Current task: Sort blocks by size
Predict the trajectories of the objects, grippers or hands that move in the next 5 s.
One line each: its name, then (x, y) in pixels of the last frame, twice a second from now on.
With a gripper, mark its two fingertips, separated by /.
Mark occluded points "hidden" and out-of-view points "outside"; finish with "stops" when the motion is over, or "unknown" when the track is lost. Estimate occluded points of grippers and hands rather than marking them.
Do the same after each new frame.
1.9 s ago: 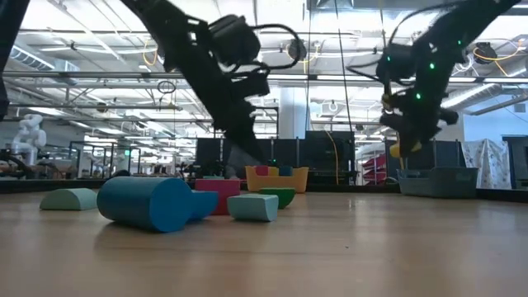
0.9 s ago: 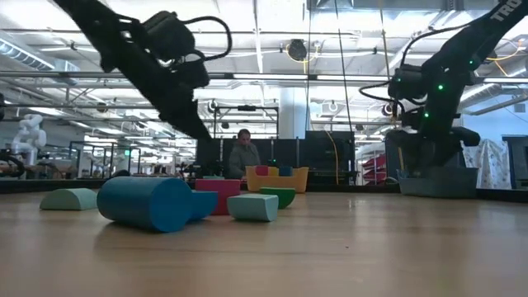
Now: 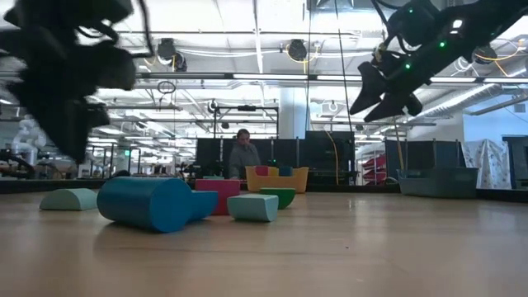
large green cylinder: hidden hidden hidden hidden hidden (16, 188) (88, 161) (158, 135) (213, 114) (248, 99) (264, 109)
robot's left gripper: (79, 163)/(65, 154) outside outside outside outside (35, 200)/(12, 204) (106, 175)/(93, 177) (178, 143)/(171, 142) (225, 122)/(223, 119) (262, 100)/(263, 96) (280, 120)/(278, 112)
robot's right gripper: (349, 113)/(363, 120) (330, 117)/(343, 125) (322, 112)/(335, 121) (320, 109)/(333, 120) (320, 108)/(332, 120) (321, 103)/(331, 117) (324, 102)/(332, 116) (324, 101)/(332, 115) (323, 99)/(330, 111) (306, 57)/(308, 73) (306, 74)/(295, 67)

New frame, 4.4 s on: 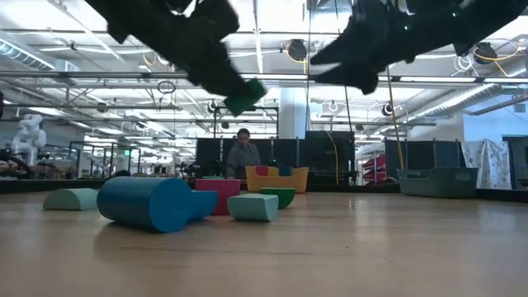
large green cylinder: (245, 97) (261, 107) (275, 113) (278, 107) (282, 109) (315, 120) (374, 138) (414, 159) hidden hidden hidden
robot's left gripper: (256, 103)/(256, 101) (280, 111)/(278, 103) (290, 116)/(289, 107) (292, 111)/(290, 101) (292, 111)/(289, 99) (289, 122)/(288, 107) (280, 137)/(281, 126) (268, 152)/(271, 144) (267, 153)/(270, 147) (239, 171)/(244, 167) (206, 158)/(205, 155)
robot's right gripper: (309, 62)/(313, 79) (305, 75)/(298, 69) (296, 103)/(278, 92) (289, 111)/(271, 99) (283, 108)/(274, 102) (318, 125)/(311, 120) (374, 132)/(372, 128) (417, 153)/(418, 148) (420, 164)/(425, 158) (404, 160)/(415, 149) (352, 128)/(363, 128)

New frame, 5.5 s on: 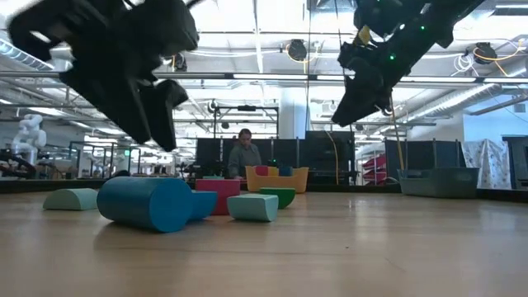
large blue cylinder: (145, 203) (145, 203) (134, 203) (138, 202) (158, 194) (192, 158) (231, 138) (267, 117) (304, 68) stops
blue half-cylinder: (188, 205) (188, 205) (190, 205) (196, 204) (204, 203) stops
robot's left gripper: (171, 151)/(147, 143) (162, 120)/(113, 103) (161, 185)/(98, 187) (161, 218)/(117, 228) (167, 217)/(141, 222) (205, 172)/(186, 167) (242, 155)/(235, 146) (289, 126)/(289, 110) (312, 89)/(312, 65) (313, 88)/(312, 64) (313, 97)/(313, 64)
robot's right gripper: (332, 122)/(339, 126) (297, 136)/(302, 141) (296, 128)/(298, 136) (299, 112)/(300, 125) (297, 93)/(296, 105) (301, 77)/(295, 82) (320, 65)/(298, 69) (325, 70)/(302, 66) (321, 74)/(301, 66) (313, 73)/(305, 69) (311, 67)/(303, 66)

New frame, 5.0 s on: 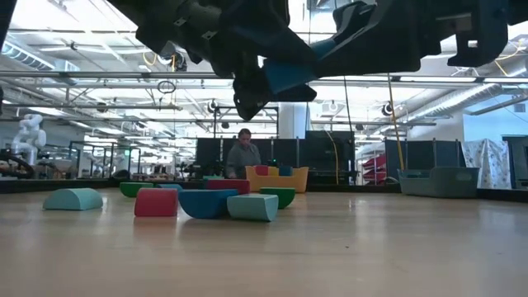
large blue cylinder: (301, 66) (301, 66) (303, 76) (323, 92) (367, 97) (416, 124) (419, 145) (421, 160) (420, 163) hidden hidden
robot's left gripper: (313, 97)/(313, 64) (313, 99)/(314, 66) (311, 98)/(310, 61) (299, 89)/(301, 56) (273, 79)/(280, 60) (255, 101)/(264, 93) (249, 109)/(254, 107) (250, 111)/(255, 110) (239, 120)/(243, 119) (219, 128)/(219, 126) (145, 147)/(134, 149)
robot's right gripper: (311, 67)/(303, 66) (311, 67)/(303, 66) (310, 76)/(304, 74) (328, 97)/(321, 94) (376, 103)/(372, 100) (418, 124)/(425, 119) (424, 152)/(431, 147) (420, 158)/(429, 154) (417, 157)/(429, 151) (390, 138)/(401, 137) (367, 117)/(375, 122)

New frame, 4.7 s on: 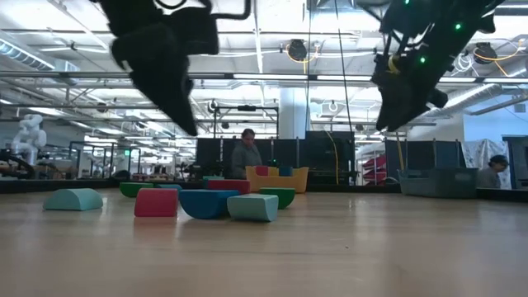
large red cylinder: hidden hidden hidden hidden hidden hidden (23, 173) (109, 146) (218, 108) (259, 87) (272, 87)
robot's left gripper: (196, 136)/(193, 135) (95, 152)/(70, 150) outside outside outside outside outside (111, 169)/(85, 169) (243, 124)/(236, 119) (270, 105)/(265, 99) (269, 108)/(263, 99)
robot's right gripper: (377, 130)/(387, 131) (361, 114)/(369, 120) (351, 127)/(357, 134) (341, 134)/(346, 140) (336, 129)/(342, 136) (336, 129)/(342, 136) (333, 106)/(336, 117) (311, 76)/(309, 88) (266, 73)/(267, 86) (258, 70)/(261, 83) (259, 73)/(261, 80)

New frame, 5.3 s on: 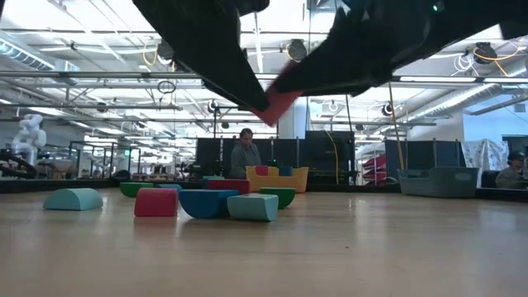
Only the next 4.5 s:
large red cylinder: (280, 92) (362, 122) (416, 135) (423, 144) (424, 156) (424, 167) (429, 170) (433, 173) stops
robot's left gripper: (266, 115)/(265, 109) (265, 120)/(269, 122) (266, 125)/(273, 128) (265, 129)/(272, 134) (259, 136)/(263, 143) (242, 145)/(245, 153) (246, 143)/(253, 150) (245, 142)/(253, 149) (220, 140)/(224, 146) (186, 145)/(184, 155)
robot's right gripper: (275, 86)/(278, 91) (360, 124)/(366, 122) (411, 136)/(418, 130) (413, 156)/(419, 151) (426, 168)/(435, 163) (418, 166)/(437, 157) (409, 140)/(424, 134) (393, 127)/(407, 124) (366, 100)/(376, 104) (345, 98)/(354, 105)

